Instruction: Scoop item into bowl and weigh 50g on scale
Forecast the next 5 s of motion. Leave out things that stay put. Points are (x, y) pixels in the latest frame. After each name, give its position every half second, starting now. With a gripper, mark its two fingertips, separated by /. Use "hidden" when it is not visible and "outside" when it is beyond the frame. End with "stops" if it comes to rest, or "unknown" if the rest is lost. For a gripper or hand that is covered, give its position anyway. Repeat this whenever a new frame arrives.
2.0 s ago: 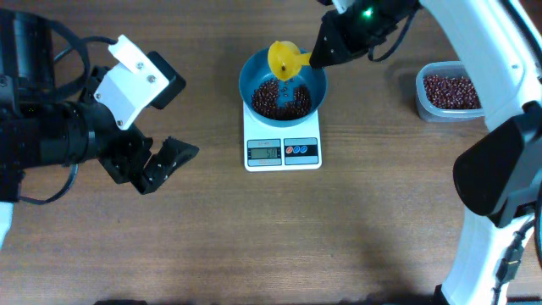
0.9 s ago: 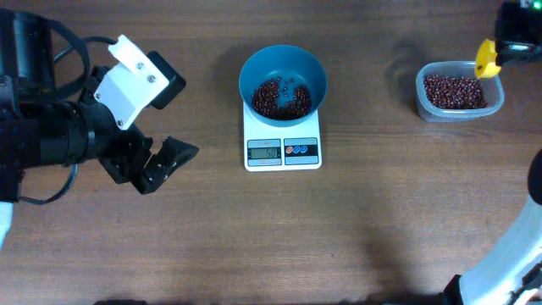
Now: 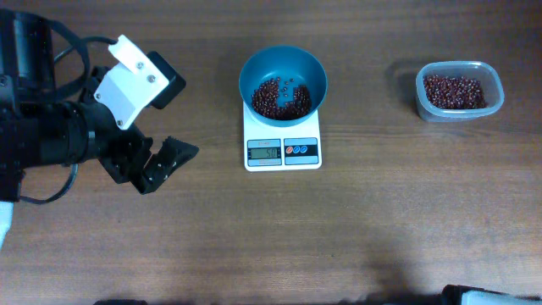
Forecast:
yellow measuring scoop: hidden hidden (422, 163) (425, 174) (434, 180) (444, 186) (449, 182) stops
right gripper: outside outside (418, 183)/(429, 180) (415, 189)/(428, 186) (413, 190)/(434, 184) (411, 191)/(440, 182) (426, 179)/(459, 161) (443, 142)/(461, 110) (447, 146)/(447, 99) (433, 182)/(455, 140) (409, 147)/(469, 136)

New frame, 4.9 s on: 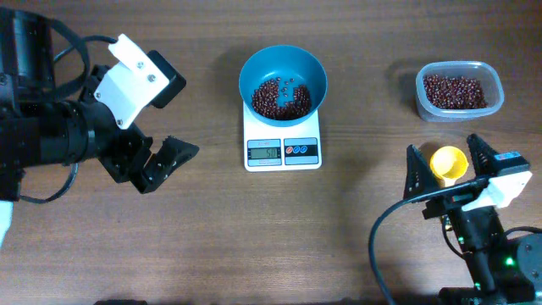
left gripper: (180, 83)/(198, 149) (180, 83)/(198, 149) (180, 83)/(198, 149) (180, 83)/(198, 149) (150, 109)/(187, 171) (117, 143)/(181, 185) (98, 169)/(175, 200) (93, 173)/(171, 198) (114, 148)/(182, 168) (114, 147)/(179, 161) (113, 152)/(176, 162)
right gripper: (411, 146)/(472, 135) (400, 154)/(460, 141) stops

